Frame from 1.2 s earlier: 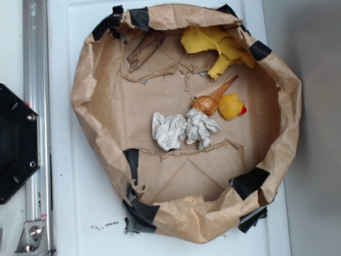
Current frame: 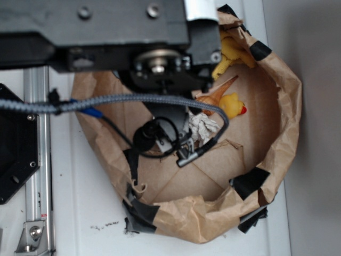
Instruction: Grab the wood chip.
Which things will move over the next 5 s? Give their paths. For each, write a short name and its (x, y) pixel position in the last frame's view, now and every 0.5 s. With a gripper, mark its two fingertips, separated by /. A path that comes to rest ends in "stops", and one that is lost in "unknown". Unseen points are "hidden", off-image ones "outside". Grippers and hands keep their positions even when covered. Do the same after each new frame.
black robot gripper: (131, 99)/(178, 77) (146, 82)/(190, 62) (133, 83)/(178, 62) (135, 78)/(178, 58) (139, 76)/(182, 55) (139, 71)/(182, 51) (137, 66)/(180, 46) (136, 64)/(179, 44) (136, 61)/(179, 41) (136, 58)/(178, 39) (137, 56)/(180, 37)

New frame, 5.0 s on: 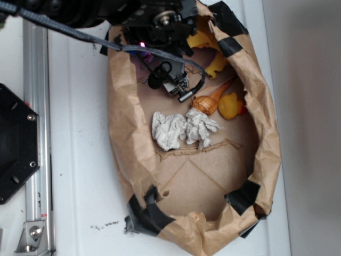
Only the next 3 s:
brown wood chip: (145, 51) (145, 51) (150, 51) (155, 52) (151, 54) (146, 57) (158, 58)
black robot gripper: (137, 56)/(180, 37) (142, 54)/(183, 36) (146, 50)/(173, 38) (150, 48)/(163, 42) (147, 51)/(159, 45) (142, 54)/(157, 49) (154, 56)/(171, 50)

